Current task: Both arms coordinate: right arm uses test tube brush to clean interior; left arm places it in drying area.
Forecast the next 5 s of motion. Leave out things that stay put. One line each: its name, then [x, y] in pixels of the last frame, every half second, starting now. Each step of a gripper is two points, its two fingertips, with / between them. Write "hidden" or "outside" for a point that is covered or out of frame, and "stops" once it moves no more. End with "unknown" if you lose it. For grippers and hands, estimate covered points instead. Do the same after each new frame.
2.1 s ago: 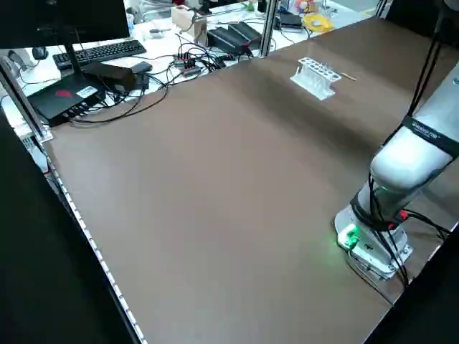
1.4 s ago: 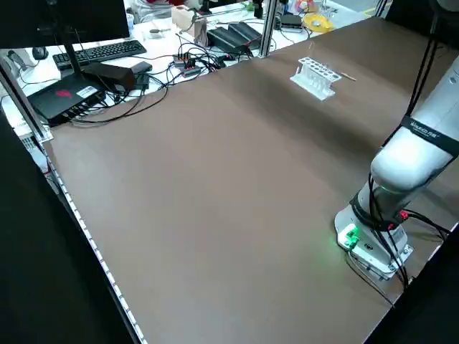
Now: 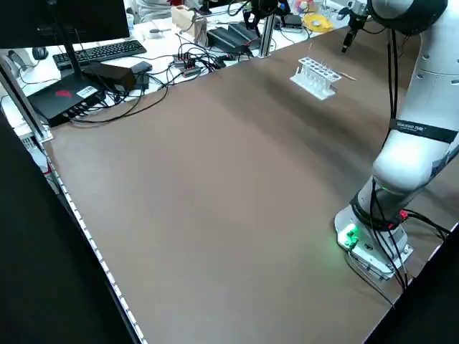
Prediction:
test tube brush: [341, 73] [341, 73] [341, 73] [341, 73] [343, 71] [344, 68] [344, 63] [342, 56] [340, 45] [339, 33] [334, 27]
left gripper: [259, 37]/[281, 30] [255, 38]/[280, 32] [253, 40]/[277, 32] [251, 40]/[274, 32] [252, 39]/[274, 31] [254, 36]/[276, 29] [255, 35]/[276, 28] [253, 34]/[275, 28] [251, 34]/[273, 27] stops
right gripper: [342, 52]/[346, 52] [334, 67]/[337, 65] [332, 70]/[335, 69] [331, 71]/[334, 70] [332, 70]/[335, 70] [334, 68]/[336, 68] [335, 62]/[338, 63] [336, 54]/[338, 55] [337, 41]/[340, 42] [338, 28]/[341, 28] [336, 19]/[339, 19]

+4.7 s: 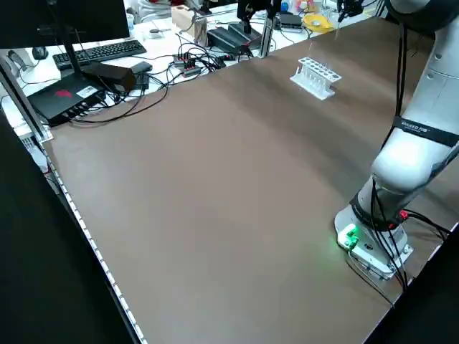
test tube brush: [338, 28] [331, 26] [325, 25] [320, 25] [319, 27] [318, 30] [317, 31] [317, 33] [316, 36] [315, 39] [314, 42]
right gripper: [339, 21]/[341, 21] [333, 16]/[336, 16] [328, 11]/[331, 11] [324, 8]/[327, 9] [323, 11]/[326, 12] [322, 14]/[325, 15] [322, 16]/[324, 17] [321, 18]/[324, 19] [320, 21]/[323, 22] [319, 23]/[322, 24] [319, 26]/[321, 27]

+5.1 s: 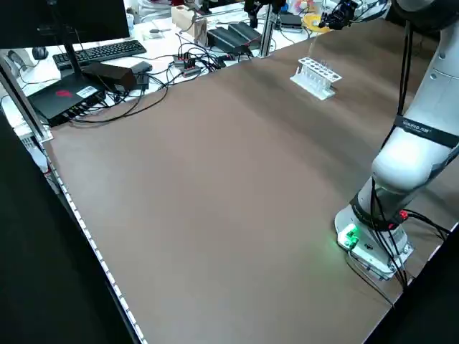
test tube brush: [313, 42] [312, 46] [311, 49] [311, 53] [311, 50] [312, 46] [313, 42] [316, 36] hidden hidden hidden
right gripper: [318, 27]/[321, 27] [317, 30]/[320, 31] [316, 34]/[319, 35] [316, 38]/[318, 40] [316, 34]/[319, 36] [317, 29]/[320, 31] [318, 24]/[321, 26] [320, 18]/[323, 19] outside outside outside

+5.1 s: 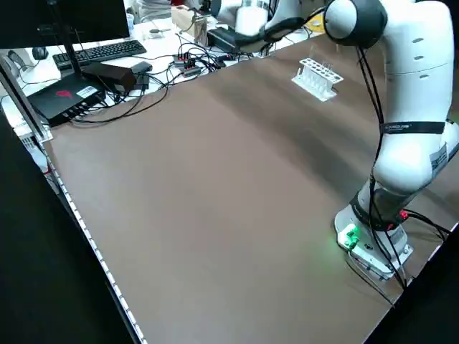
left gripper: [247, 26]/[268, 20] [270, 35]/[290, 34] [294, 45]/[312, 49] [301, 45]/[317, 51] [303, 45]/[319, 52] [304, 47]/[319, 54] [304, 48]/[319, 55] [306, 49]/[316, 54] [308, 50]/[314, 53] [309, 49]/[313, 52] [309, 47]/[313, 49]
right gripper: outside outside [344, 36]/[347, 37] [339, 48]/[342, 49] [336, 56]/[339, 57] [335, 62]/[338, 62] [334, 67]/[337, 68] outside outside outside outside

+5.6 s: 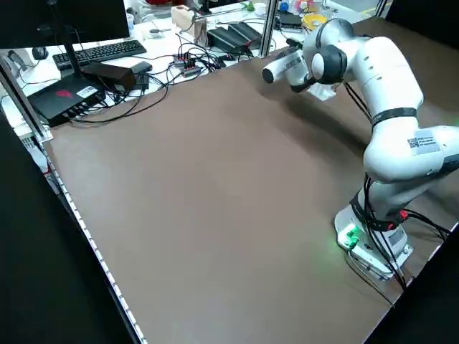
left gripper: [309, 44]/[313, 47] [315, 29]/[318, 31] [320, 15]/[323, 18] [319, 13]/[323, 15] [317, 12]/[321, 14] [314, 17]/[317, 19] [311, 22]/[314, 24] [310, 29]/[313, 32] [309, 36]/[311, 39] [309, 42]/[312, 45] [310, 47]/[313, 50]

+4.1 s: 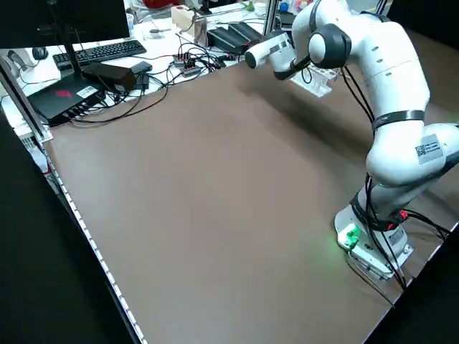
left gripper: [308, 37]/[311, 40] [309, 43]/[312, 46] [311, 48]/[313, 51] [311, 49]/[313, 52] [312, 51]/[313, 54] [312, 53]/[313, 56] [312, 55]/[313, 58] [312, 58]/[313, 61] stops

